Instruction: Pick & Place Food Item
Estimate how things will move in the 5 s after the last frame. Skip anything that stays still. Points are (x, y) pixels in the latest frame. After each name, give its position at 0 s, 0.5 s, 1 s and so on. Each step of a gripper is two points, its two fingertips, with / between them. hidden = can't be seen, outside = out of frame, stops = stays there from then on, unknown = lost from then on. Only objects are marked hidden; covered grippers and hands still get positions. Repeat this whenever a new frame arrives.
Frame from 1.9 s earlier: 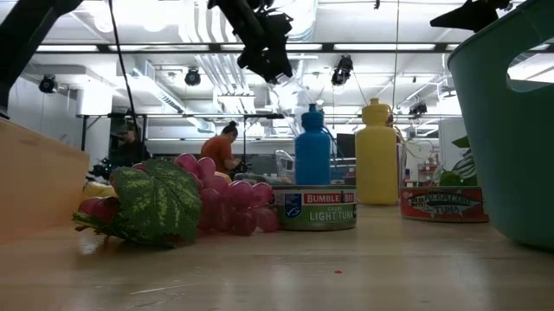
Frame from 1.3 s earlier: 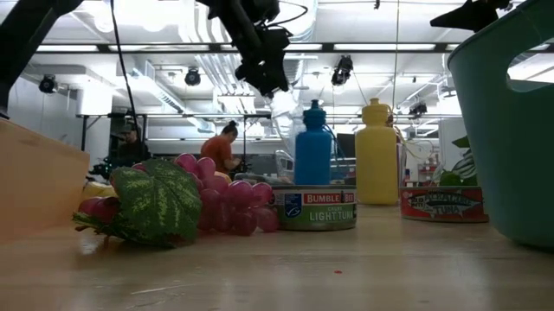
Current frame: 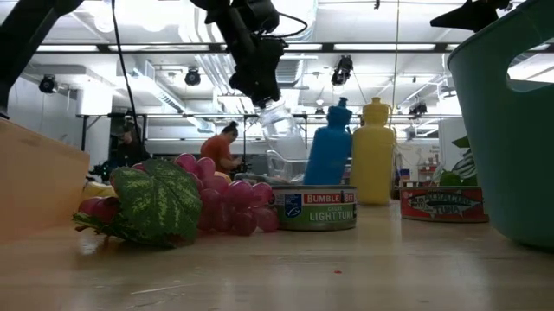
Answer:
clear bottle with black cap: (283, 136) (277, 140) (270, 145) (268, 149) stops
blue bottle: (328, 152) (321, 153) (314, 155) stops
yellow bottle: (373, 155) (363, 155) (353, 155) stops
clear plastic bin: (332, 176) (325, 176) (317, 176) stops
robot's left gripper: (261, 99)/(272, 91) (252, 103)/(263, 94) (251, 105)/(262, 96) (253, 114)/(264, 107) (253, 118)/(266, 109) (257, 108)/(271, 99) (266, 101)/(281, 92) (255, 69)/(271, 62) (237, 81)/(250, 76) (242, 89)/(256, 83) (248, 92)/(262, 87)

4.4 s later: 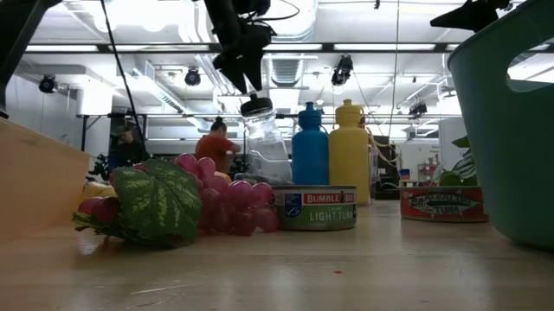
robot's left gripper: (241, 86)/(255, 81) (246, 91)/(260, 86) (251, 92)/(265, 86) (255, 96)/(271, 91) (258, 95)/(274, 89) (243, 90)/(258, 86) (245, 91)/(259, 87) (247, 93)/(262, 89) (251, 94)/(266, 91) (259, 97)/(275, 94) (260, 95)/(277, 93)

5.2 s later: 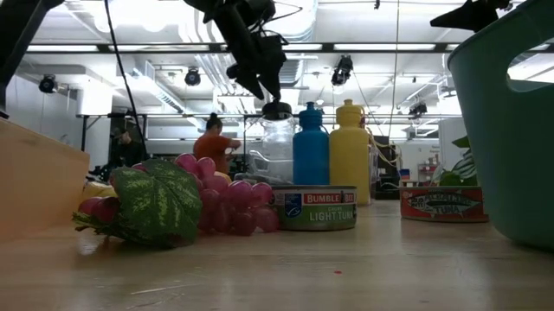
robot's left gripper: (260, 90)/(276, 88) (253, 71)/(269, 67) (231, 50)/(248, 41) (204, 59)/(227, 47) (199, 93)/(228, 84) (214, 127)/(243, 115) (224, 150)/(249, 135) (241, 166)/(264, 147) (231, 159)/(258, 143) (239, 169)/(266, 152) (245, 166)/(271, 150)

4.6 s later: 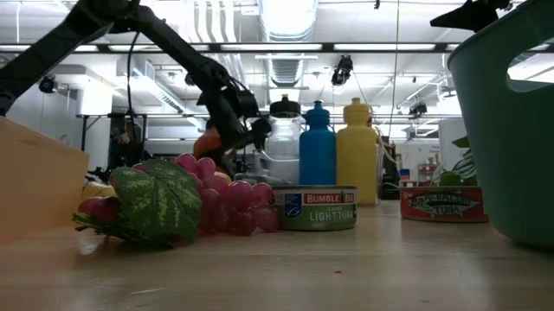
robot's left gripper: (238, 174)/(266, 158) (246, 167)/(272, 152) (246, 173)/(273, 159) (234, 178)/(263, 167) (215, 181)/(246, 172) (185, 166)/(218, 163) (229, 162)/(257, 152) (224, 179)/(254, 172) (177, 168)/(209, 170) (191, 141)/(223, 139) (193, 162)/(225, 162)

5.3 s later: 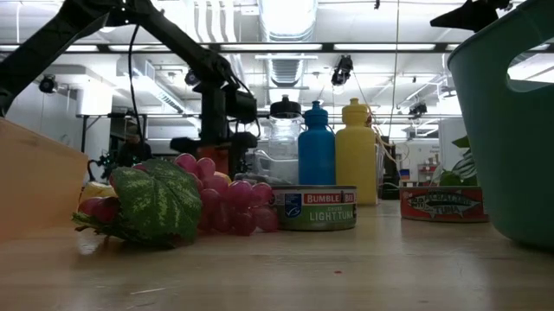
orange food piece: hidden hidden hidden hidden (199, 127) (180, 84) (126, 64) (58, 78) hidden hidden hidden
robot's left gripper: (198, 176)/(231, 173) (195, 180)/(229, 178) (195, 189)/(227, 185) (199, 189)/(225, 185) (191, 160)/(218, 156) (170, 81)/(197, 73) (111, 32)/(138, 17) (15, 57)/(48, 36) outside/(29, 136) outside/(11, 158) outside/(7, 112)

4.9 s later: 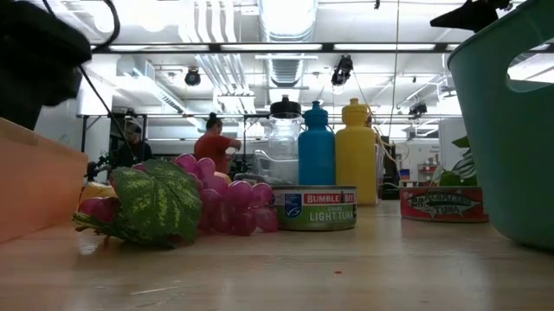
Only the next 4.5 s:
robot's left gripper: outside/(6, 135) (28, 75)/(67, 30) (131, 73)/(153, 37) (174, 108)/(193, 79) (170, 134)/(169, 120) (172, 148)/(168, 136) (167, 182)/(162, 173) (163, 205)/(156, 199) (163, 204)/(160, 201) (168, 194)/(166, 189)

